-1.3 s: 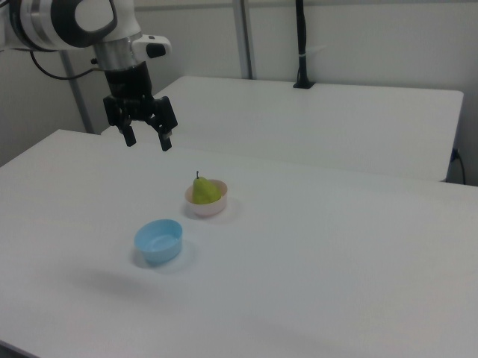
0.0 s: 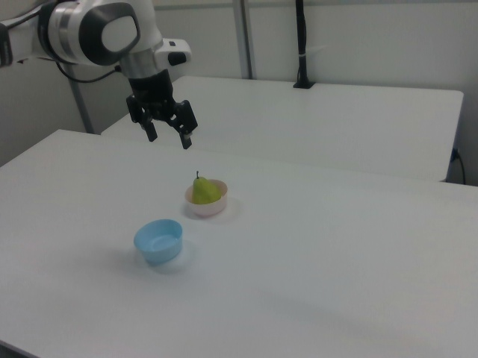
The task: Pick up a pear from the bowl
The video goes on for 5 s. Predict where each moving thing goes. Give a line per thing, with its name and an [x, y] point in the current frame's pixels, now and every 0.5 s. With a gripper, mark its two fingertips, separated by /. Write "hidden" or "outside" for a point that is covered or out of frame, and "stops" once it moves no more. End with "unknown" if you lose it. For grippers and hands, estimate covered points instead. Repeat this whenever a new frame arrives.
green pear: [206, 192] [206, 192] [206, 192] [206, 192] [206, 192] [207, 192] [207, 190] [206, 182] [206, 175] [232, 181] [257, 193]
gripper: [188, 147]/[156, 141] [204, 160]/[174, 154] [206, 170]/[177, 166] [213, 180]/[185, 176] [215, 190]/[189, 187] [218, 193]/[194, 191] [217, 193]/[197, 191] [218, 186]/[198, 185] [216, 174]/[196, 173] [238, 178]/[218, 176] [270, 192]/[249, 189]

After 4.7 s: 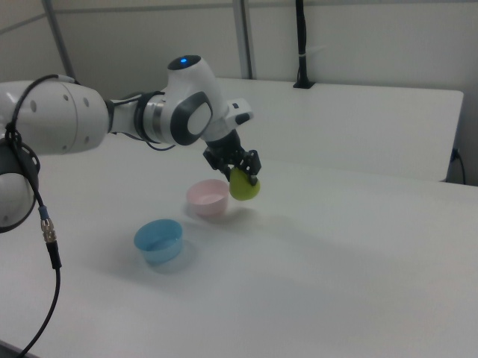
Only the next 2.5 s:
green pear: [243, 183] [266, 200] [274, 204] stops
gripper: [254, 183]/[233, 181] [279, 199]/[258, 197] [286, 197]/[257, 193] [266, 171]/[237, 169] [210, 150]/[182, 147] [165, 139]/[136, 134]

